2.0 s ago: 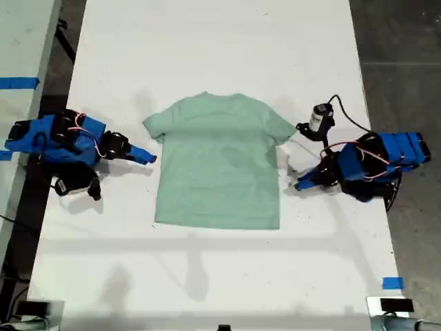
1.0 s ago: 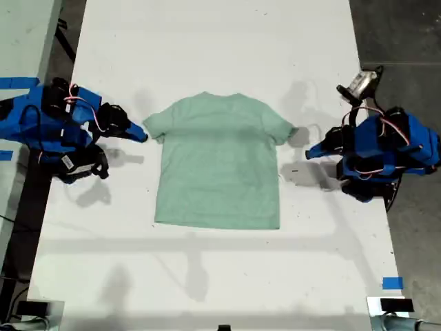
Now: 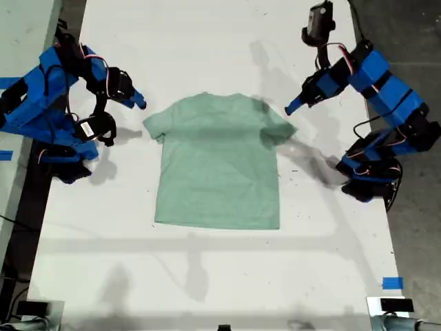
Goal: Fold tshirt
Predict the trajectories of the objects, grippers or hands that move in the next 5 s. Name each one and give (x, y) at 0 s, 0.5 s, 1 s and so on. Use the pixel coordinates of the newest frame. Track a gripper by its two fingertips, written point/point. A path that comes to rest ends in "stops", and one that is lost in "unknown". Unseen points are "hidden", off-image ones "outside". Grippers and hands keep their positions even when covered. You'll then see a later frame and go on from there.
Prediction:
mint green t-shirt: (219, 160) (219, 160) (220, 159) (227, 155) (225, 156) (222, 159) (222, 159) (222, 159) (220, 158) (209, 154) (202, 150)
robot's left gripper: (134, 106)/(140, 106) (137, 108)/(143, 108) (140, 110)/(146, 110) (141, 110)/(147, 110) (141, 111)/(147, 112) (141, 114)/(147, 114) (142, 115)/(154, 116) (143, 114)/(158, 114) (150, 125)/(166, 125) (154, 120)/(156, 120) (136, 109)/(137, 109)
robot's right gripper: (308, 103)/(293, 108) (301, 116)/(286, 121) (296, 122)/(291, 124) (297, 112)/(296, 112) (259, 106)/(258, 106) (220, 139)/(219, 139) (231, 121)/(218, 126) (259, 112)/(250, 116) (262, 114)/(254, 118) (269, 119)/(262, 123) (272, 121)/(264, 125)

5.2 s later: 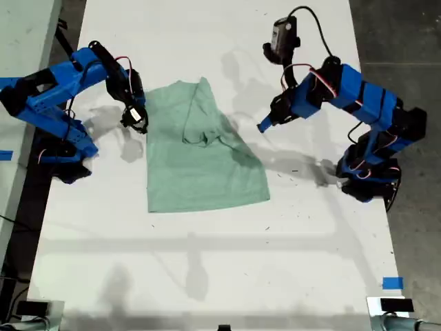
mint green t-shirt: (199, 148) (205, 152) stops
robot's left gripper: (140, 107)/(140, 107) (192, 113)/(193, 113) (186, 117)/(204, 119) (161, 136)/(179, 137) (153, 157)/(162, 158) (155, 157)/(162, 158) (154, 158)/(160, 159) (154, 158)/(160, 159) (154, 158)/(160, 159) (148, 160)/(162, 162) (150, 174)/(162, 176)
robot's right gripper: (271, 122)/(263, 126) (271, 124)/(263, 128) (275, 129)/(268, 133) (279, 151)/(268, 158) (272, 167)/(261, 174) (268, 175)/(257, 181) (271, 175)/(270, 175) (255, 176)/(255, 177) (231, 189)/(228, 190) (244, 181)/(228, 189) (250, 172)/(234, 180)

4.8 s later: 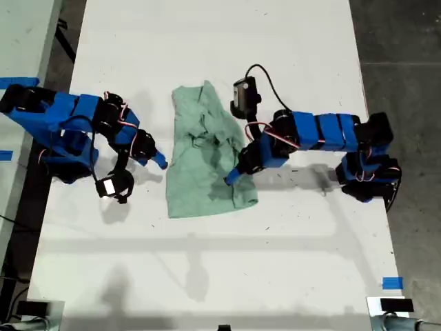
mint green t-shirt: (208, 154) (208, 154) (204, 153) (197, 154) (190, 156) (196, 155) (197, 155) (197, 155) (197, 155) (198, 155) (199, 161)
robot's left gripper: (147, 164)/(159, 166) (156, 187)/(173, 191) (163, 197)/(173, 199) (155, 193)/(155, 193) (149, 185)/(150, 185) (180, 201)/(188, 205) (158, 196)/(176, 200) (147, 199)/(164, 202) (156, 208)/(171, 211) (165, 218)/(173, 220) (169, 226)/(169, 226)
robot's right gripper: (248, 172)/(232, 180) (252, 172)/(235, 181) (256, 179)/(239, 189) (256, 185)/(239, 195) (257, 186)/(239, 197) (258, 190)/(240, 200) (258, 190)/(240, 200) (244, 192)/(227, 202) (235, 201)/(219, 211) (230, 208)/(221, 213) (229, 214)/(229, 215)

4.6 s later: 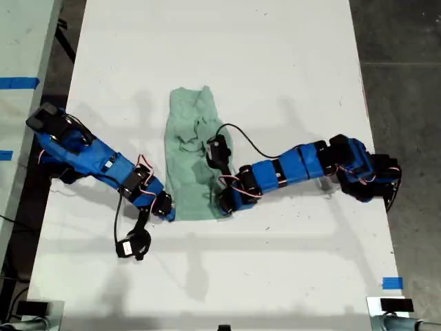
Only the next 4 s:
mint green t-shirt: (198, 155) (199, 163) (201, 170) (203, 164) (204, 152) (202, 148) stops
robot's left gripper: (167, 220)/(170, 221) (170, 233)/(171, 233) (173, 245)/(173, 245) (189, 188)/(190, 188) (184, 144)/(184, 144) (145, 78)/(160, 67) (155, 132)/(157, 131) (156, 160)/(156, 160) (150, 156)/(152, 155)
robot's right gripper: (228, 208)/(224, 210) (233, 220)/(232, 220) (238, 223)/(238, 224) (227, 164)/(226, 164) (222, 131)/(221, 132) (244, 70)/(228, 69) (278, 126)/(271, 127) (297, 170)/(297, 170) (298, 162)/(298, 162)

